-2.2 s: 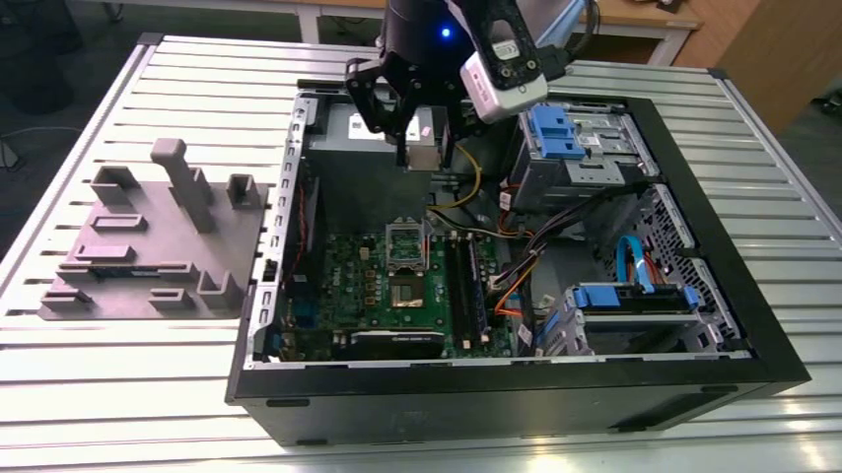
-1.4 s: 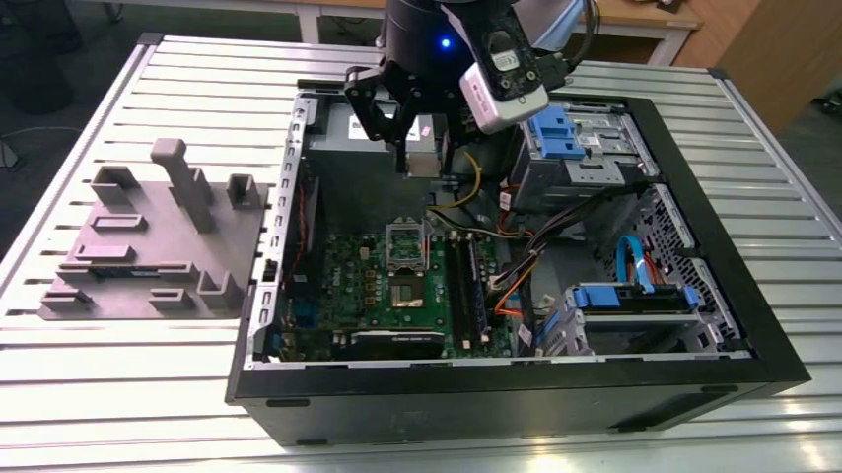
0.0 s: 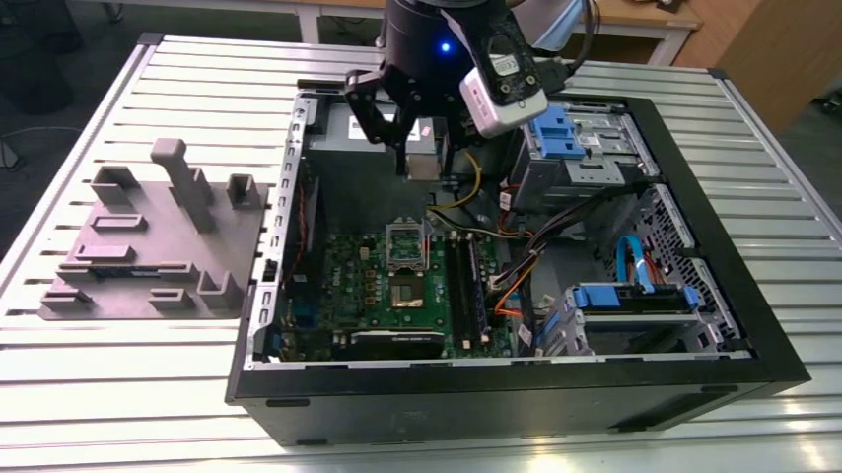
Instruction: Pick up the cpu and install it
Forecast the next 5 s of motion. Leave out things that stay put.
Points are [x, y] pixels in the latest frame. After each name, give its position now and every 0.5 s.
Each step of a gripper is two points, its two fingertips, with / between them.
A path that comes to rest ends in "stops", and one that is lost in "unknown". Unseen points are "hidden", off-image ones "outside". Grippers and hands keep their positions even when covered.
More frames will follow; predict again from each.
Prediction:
square silver CPU chip: [422, 167] [422, 168] [422, 169] [422, 169] [422, 173] [422, 177] [422, 179] stops
gripper: [445, 172]/[406, 171] [445, 173]/[406, 173] [445, 174]/[406, 173] [444, 175]/[406, 175] [444, 178]/[406, 177] [444, 181]/[406, 181] [444, 184]/[406, 184] stops

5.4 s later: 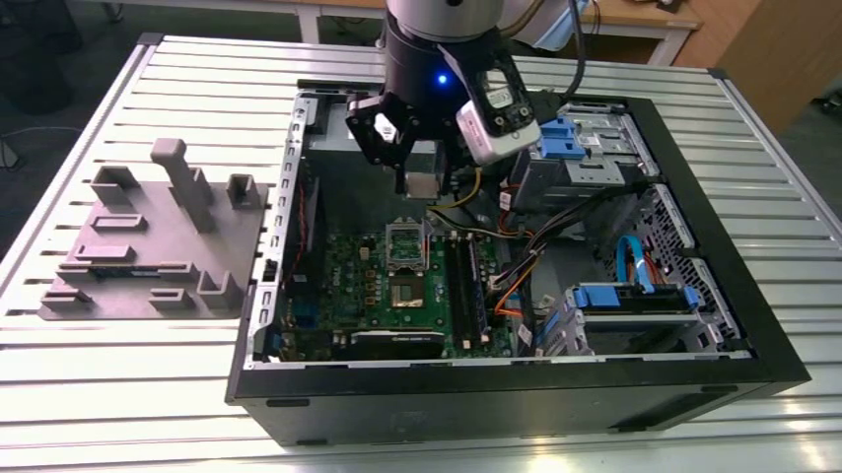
square silver CPU chip: [422, 185] [421, 187] [421, 189] [421, 192] [421, 195] [420, 198] [420, 201] [420, 202] [419, 204] [419, 210] [418, 216]
gripper: [443, 190]/[406, 189] [443, 191]/[406, 190] [443, 193]/[405, 193] [442, 196]/[405, 196] [442, 203]/[405, 202] [442, 205]/[405, 205] [442, 205]/[405, 205] [442, 205]/[405, 205] [442, 207]/[405, 207] [441, 214]/[405, 214] [440, 221]/[405, 221]

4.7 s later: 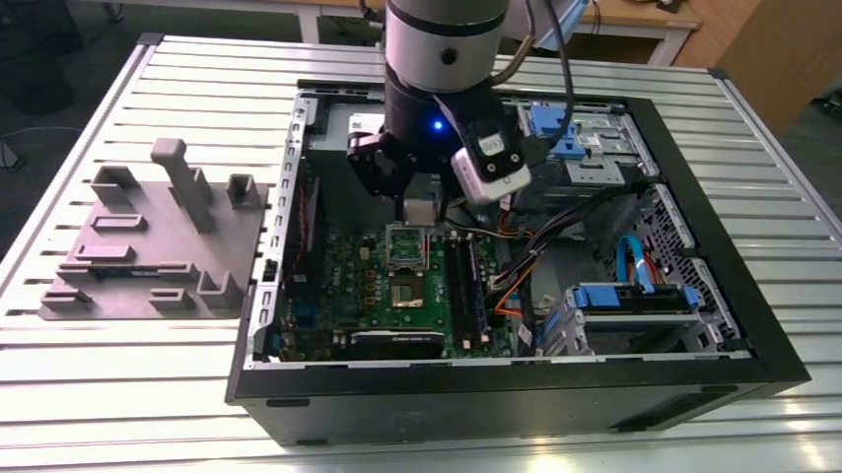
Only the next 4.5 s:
square silver CPU chip: [418, 213] [418, 218] [418, 224] [418, 229] [418, 229] [418, 230] [418, 234] [417, 244] [416, 250] [416, 255]
gripper: [441, 217]/[405, 216] [440, 225]/[405, 224] [440, 233]/[405, 233] [440, 233]/[405, 233] [440, 233]/[405, 233] [440, 234]/[405, 234] [439, 238]/[404, 238] [439, 247]/[404, 247] [438, 255]/[404, 256] [438, 258]/[404, 258]

